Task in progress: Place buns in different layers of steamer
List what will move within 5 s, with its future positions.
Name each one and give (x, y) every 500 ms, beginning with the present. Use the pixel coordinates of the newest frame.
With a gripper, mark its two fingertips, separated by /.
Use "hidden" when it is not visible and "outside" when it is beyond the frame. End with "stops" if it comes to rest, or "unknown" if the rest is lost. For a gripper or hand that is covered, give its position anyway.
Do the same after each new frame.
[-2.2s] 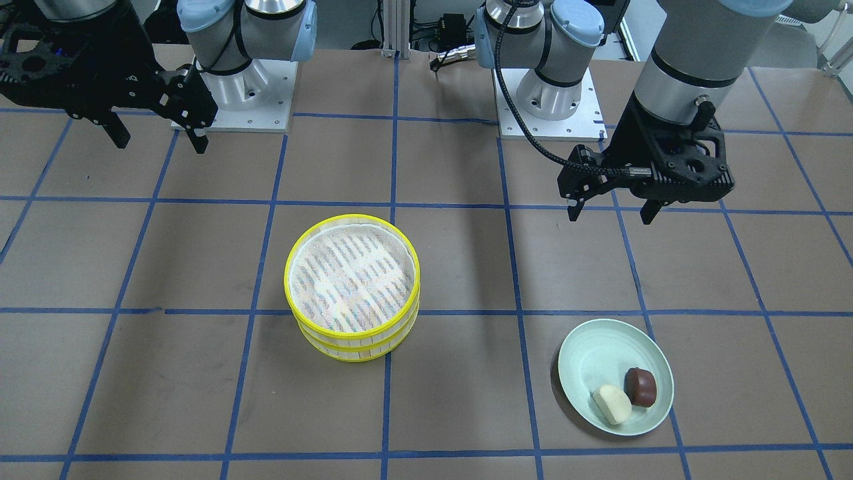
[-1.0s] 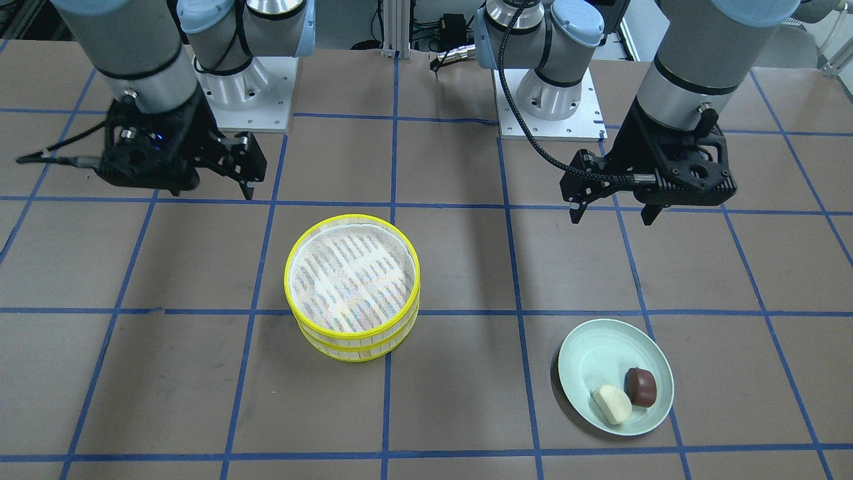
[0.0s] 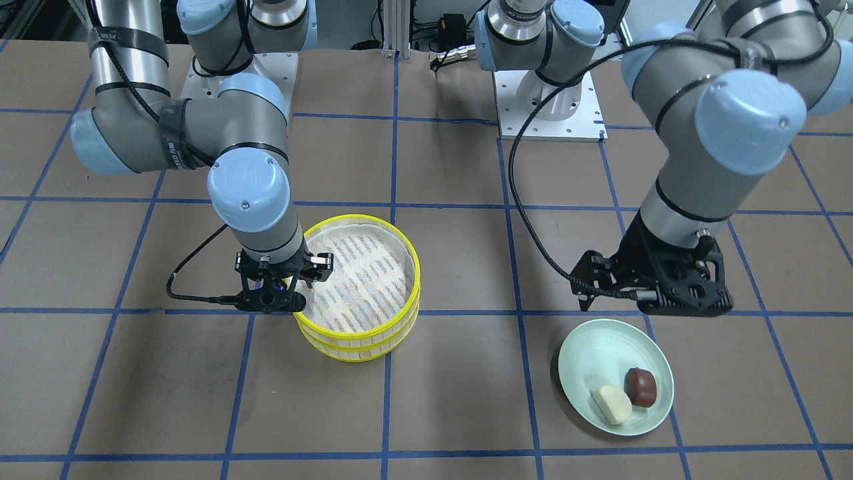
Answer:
yellow-rimmed upper steamer layer: (352, 280) (319, 247) (285, 213) (243, 184) (192, 160) (171, 149) (171, 149) (172, 155) (174, 164) (218, 193) (278, 229)
white bun: (612, 404) (612, 404) (612, 404) hidden hidden hidden (456, 349) (427, 329) (384, 298) hidden hidden
robot's left gripper: (646, 308)/(584, 307) (658, 384)/(602, 386) (636, 411)/(593, 412) (625, 413)/(591, 412) (612, 412)/(607, 412) (578, 393)/(574, 393) (483, 363)/(480, 364) (382, 317)/(378, 318) (377, 290)/(350, 294) (408, 297)/(358, 301) (546, 351)/(493, 351)
robot's right gripper: (311, 281)/(280, 281) (290, 266)/(285, 266) (246, 208)/(241, 208) (122, 169)/(116, 169) (87, 145)/(81, 145) (88, 144)/(82, 144) (89, 144)/(83, 144) (89, 144)/(83, 144) (90, 151)/(84, 151) (126, 200)/(120, 200) (239, 246)/(234, 246)

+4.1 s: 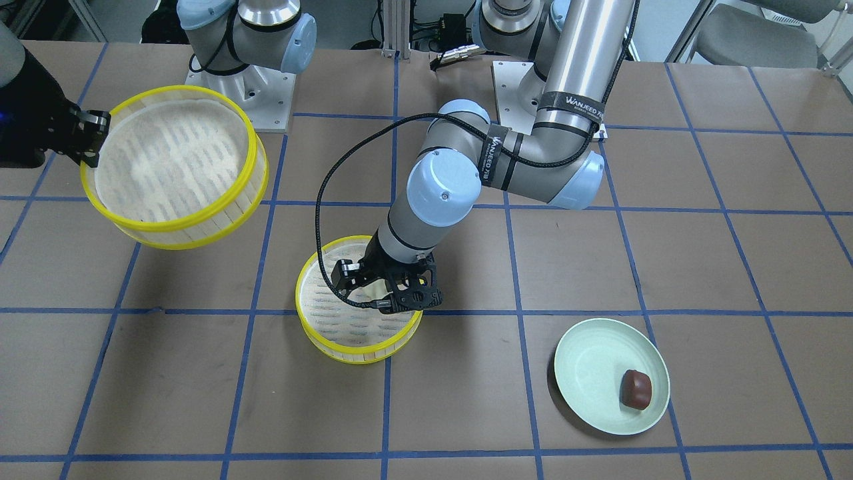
yellow-rimmed upper steamer layer: (175, 167) (235, 203) (295, 239) (355, 275) (357, 279) stops
brown bun: (636, 389) (636, 389) (636, 389) (636, 389) (640, 393) (644, 397) (622, 390) (573, 371) (481, 331) (398, 297) (366, 292)
robot's left gripper: (383, 288)/(345, 293) (440, 314)/(389, 317) (580, 360)/(526, 357) (655, 379)/(601, 367) (674, 396)/(622, 380) (655, 396)/(627, 387) (654, 398)/(645, 396) (600, 377)/(593, 377) (477, 323)/(472, 324) (377, 276)/(372, 276) (369, 259)/(341, 260)
robot's right gripper: (94, 162)/(89, 161) (153, 217)/(148, 217) (264, 250)/(259, 250) (291, 264)/(287, 264) (293, 274)/(288, 274) (300, 276)/(285, 275) (306, 240)/(245, 239) (288, 151)/(219, 150) (241, 149)/(168, 145) stops

